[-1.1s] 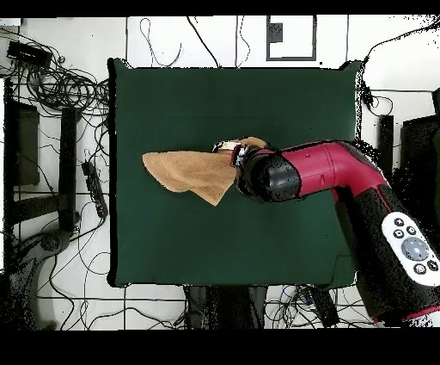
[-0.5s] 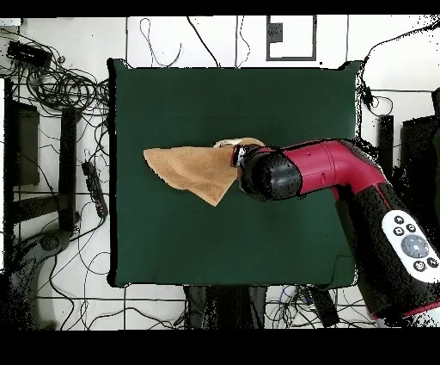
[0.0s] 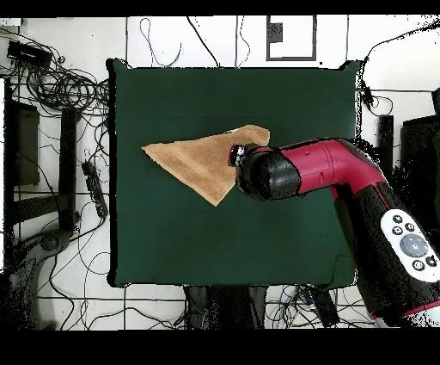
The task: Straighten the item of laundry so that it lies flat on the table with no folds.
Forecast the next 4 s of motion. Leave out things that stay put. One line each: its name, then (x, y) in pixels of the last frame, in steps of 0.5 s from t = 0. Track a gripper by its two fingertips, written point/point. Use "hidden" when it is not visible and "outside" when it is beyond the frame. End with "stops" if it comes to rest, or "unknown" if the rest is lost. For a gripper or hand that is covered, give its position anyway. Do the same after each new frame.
gripper: (241, 148)/(256, 151) (233, 146)/(248, 149) (210, 148)/(225, 149) (193, 150)/(208, 150) (208, 155)/(223, 155) (226, 165)/(240, 167) (221, 174)/(235, 174) (204, 178)/(218, 177) (213, 176)/(226, 176)

